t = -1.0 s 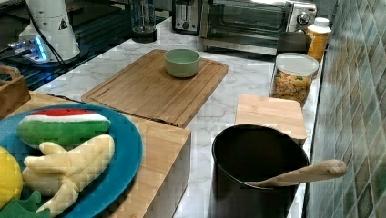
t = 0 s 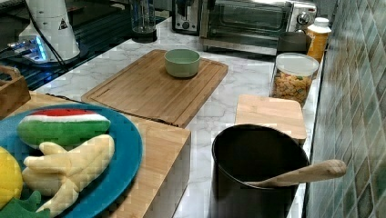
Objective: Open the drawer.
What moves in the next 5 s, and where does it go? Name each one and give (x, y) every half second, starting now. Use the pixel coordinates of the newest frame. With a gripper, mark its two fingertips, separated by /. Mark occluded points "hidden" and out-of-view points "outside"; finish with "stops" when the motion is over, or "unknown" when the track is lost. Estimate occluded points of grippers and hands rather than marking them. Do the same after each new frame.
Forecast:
wooden drawer with black handle: (88, 150) (88, 150) (88, 150) (88, 150) (88, 150) (88, 150) (88, 150) (89, 149) (93, 144) (97, 139) (108, 127)
black robot gripper: outside outside (141, 69)/(164, 58) (131, 78)/(157, 66) (119, 91)/(146, 77) (112, 100)/(139, 84) (109, 114)/(138, 98) (108, 126)/(140, 110) (115, 120)/(145, 104) (121, 113)/(150, 98) (131, 101)/(156, 87)

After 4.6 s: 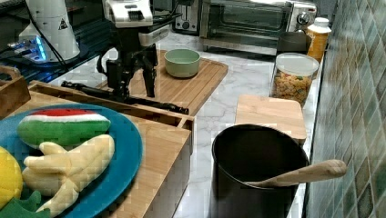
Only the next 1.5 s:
wooden drawer with black handle: (98, 138) (110, 124) (122, 110) (132, 99)
black robot gripper: (122, 111)/(151, 97) (133, 98)/(157, 84) (144, 84)/(163, 72) (153, 73)/(168, 62)

